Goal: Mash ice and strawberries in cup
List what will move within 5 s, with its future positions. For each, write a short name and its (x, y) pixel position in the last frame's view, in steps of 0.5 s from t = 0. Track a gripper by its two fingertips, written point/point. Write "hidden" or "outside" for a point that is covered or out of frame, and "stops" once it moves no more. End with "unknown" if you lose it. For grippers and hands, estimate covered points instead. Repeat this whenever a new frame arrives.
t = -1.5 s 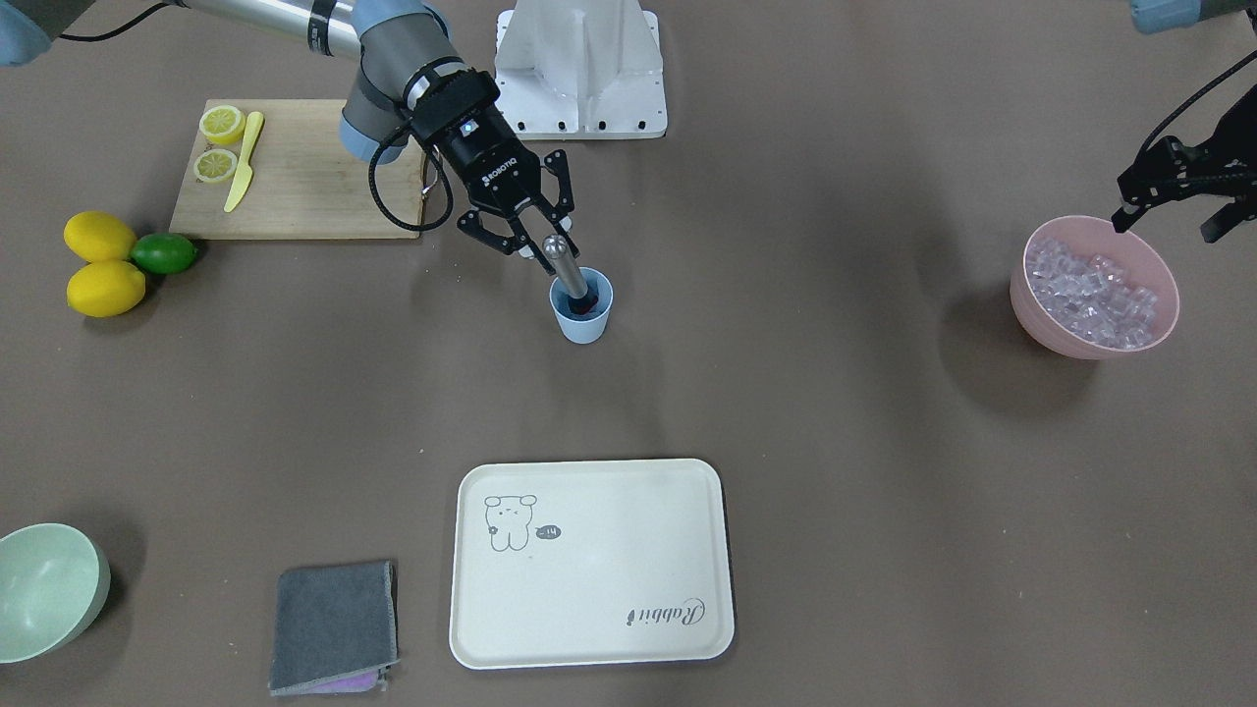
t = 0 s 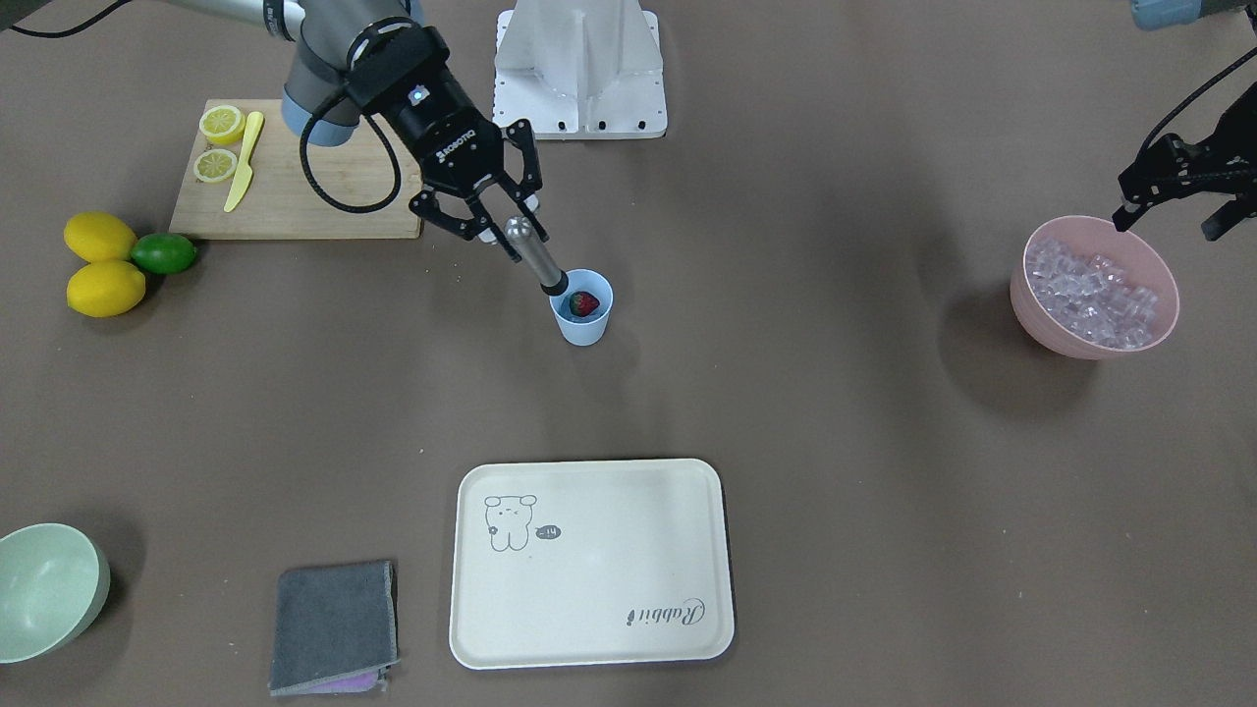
steel muddler with black tip: (534, 255) (387, 294) (239, 333) (164, 361) (150, 379) (144, 392) stops
robot's left gripper: (1205, 233)/(1121, 226) (1205, 226)/(1121, 220) (1213, 224)/(1127, 219) (1217, 226)/(1130, 221) (1220, 223)/(1132, 219) (1219, 220)/(1131, 216) (1219, 219)/(1131, 215) (1229, 219)/(1140, 216) outside outside outside
robot's right gripper: (503, 281)/(479, 297) (312, 368)/(286, 380) (201, 378)/(175, 382) (174, 410)/(149, 411) (156, 425)/(132, 427) (152, 426)/(128, 427) (159, 424)/(114, 426) (123, 427)/(38, 429) outside outside outside

